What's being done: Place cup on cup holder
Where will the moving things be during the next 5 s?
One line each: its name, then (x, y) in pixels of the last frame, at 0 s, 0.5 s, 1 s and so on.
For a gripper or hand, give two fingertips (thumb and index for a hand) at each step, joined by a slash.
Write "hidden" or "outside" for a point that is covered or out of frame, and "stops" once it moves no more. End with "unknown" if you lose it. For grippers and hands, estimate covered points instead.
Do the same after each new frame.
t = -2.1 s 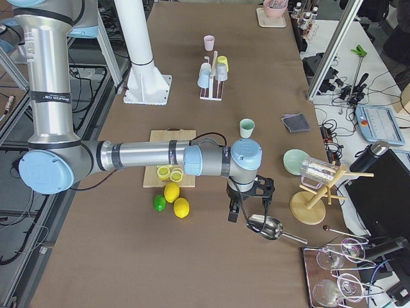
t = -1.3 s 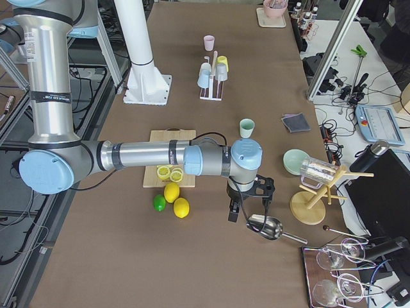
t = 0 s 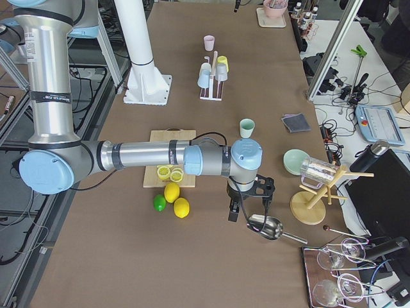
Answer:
robot's left gripper: (236, 5)/(234, 12) (237, 6)/(236, 13) (241, 7)/(239, 15) (239, 10)/(237, 18) (238, 16)/(235, 25) (238, 23)/(234, 31) (235, 31)/(230, 38) (232, 32)/(226, 39) (226, 38)/(219, 43) (222, 38)/(215, 43) (219, 39)/(212, 44)
robot's right gripper: (237, 196)/(232, 218) (237, 195)/(233, 217) (243, 182)/(242, 203) (251, 156)/(253, 174) (251, 136)/(257, 152) (255, 126)/(262, 141) (268, 120)/(274, 134) (278, 117)/(284, 130) (280, 119)/(287, 132) (278, 119)/(284, 131) (269, 119)/(274, 130)

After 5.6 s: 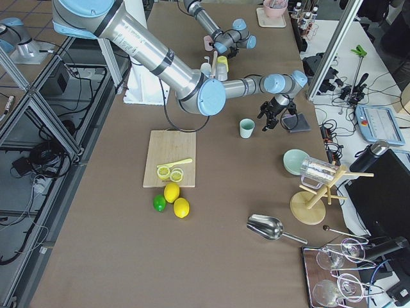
pink cup: (209, 43) (209, 43) (209, 43) (209, 43) (209, 43) (214, 41) (221, 38) (235, 34) (245, 31) (240, 30) (235, 28)
mint green cup: (247, 128) (247, 128) (247, 128) (247, 128) (247, 128) (247, 128) (247, 128) (246, 129) (246, 127) (254, 118) (262, 107)
robot's left gripper: (215, 39)/(209, 44) (214, 39)/(207, 43) (212, 39)/(205, 43) (210, 39)/(203, 43) (209, 38)/(203, 42) (210, 37)/(205, 41) (223, 33)/(218, 36) (238, 31)/(231, 33) (247, 32)/(238, 34) (249, 28)/(239, 32) (243, 31)/(233, 35)
robot's right gripper: (258, 119)/(263, 130) (252, 121)/(258, 133) (249, 124)/(255, 136) (248, 125)/(254, 136) (245, 126)/(251, 138) (244, 127)/(250, 139) (243, 127)/(248, 139) (242, 127)/(247, 139) (241, 128)/(245, 137) (248, 122)/(252, 130) (258, 111)/(263, 119)

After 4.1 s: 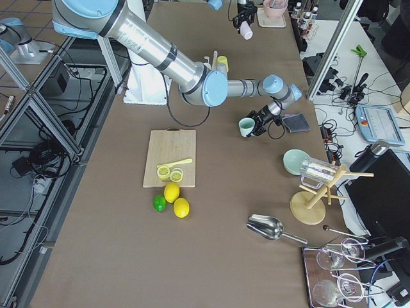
pink cup: (245, 31) (240, 30) (234, 28) (230, 25) (228, 20) (220, 26) (216, 32) (211, 38) (209, 42) (208, 46) (207, 48)
mint green cup: (247, 127) (255, 117) (263, 106) (270, 98) (274, 93) (282, 82) hidden hidden hidden hidden hidden
robot's left gripper: (247, 31)/(239, 34) (249, 28)/(239, 31) (242, 32)/(232, 35) (234, 28)/(224, 32) (233, 21)/(224, 27) (225, 28)/(215, 33) (216, 37)/(206, 41) (215, 41)/(206, 45) (213, 46)/(204, 50) (212, 50)/(202, 54) (212, 50)/(203, 54)
robot's right gripper: (242, 128)/(246, 137) (249, 121)/(253, 129) (260, 109)/(264, 118) (268, 99)/(273, 108) (278, 91)/(284, 99) (284, 78)/(290, 87) (278, 72)/(285, 81) (268, 62)/(275, 71) (249, 59)/(257, 67) (237, 57)/(246, 64) (230, 52)/(239, 59)

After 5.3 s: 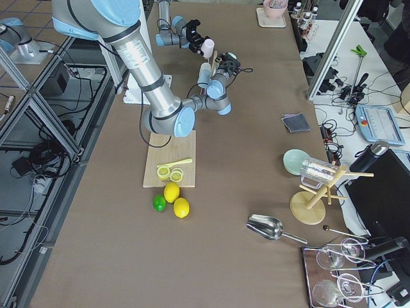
pink cup: (208, 49) (208, 50) (205, 63) (205, 63) (205, 63) (205, 63) (205, 63) (205, 63) hidden hidden hidden
robot's left gripper: (213, 50)/(203, 55) (213, 51)/(204, 56) (213, 52)/(203, 57) (214, 49)/(203, 54) (223, 32)/(213, 39) (243, 25)/(234, 34) (251, 20)/(244, 28) (247, 12)/(243, 19) (241, 0)/(241, 6) outside/(238, 2) outside/(235, 2)
robot's right gripper: (227, 54)/(235, 60) (223, 57)/(231, 64) (222, 59)/(231, 66) (226, 60)/(234, 66) (224, 61)/(232, 68) (223, 61)/(231, 68) (221, 61)/(233, 70) (233, 57)/(245, 67) (254, 51)/(265, 63) (268, 58)/(277, 71) (258, 70)/(264, 80)

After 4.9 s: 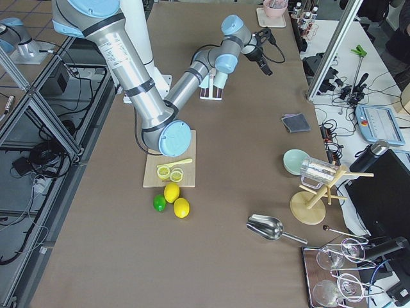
human hand: outside outside (370, 35)/(359, 36) (370, 44)/(357, 41) (369, 51)/(356, 45) stops
robot's left gripper: outside/(235, 2) outside/(233, 3) outside/(228, 4) outside/(226, 4) outside/(221, 4) outside/(219, 3) outside/(219, 3) stops
robot's right gripper: (261, 65)/(267, 76) (254, 97)/(262, 107) (250, 133)/(259, 145) (246, 167)/(249, 187) (244, 181)/(243, 202) (242, 185)/(241, 206) (243, 187)/(242, 208) stops

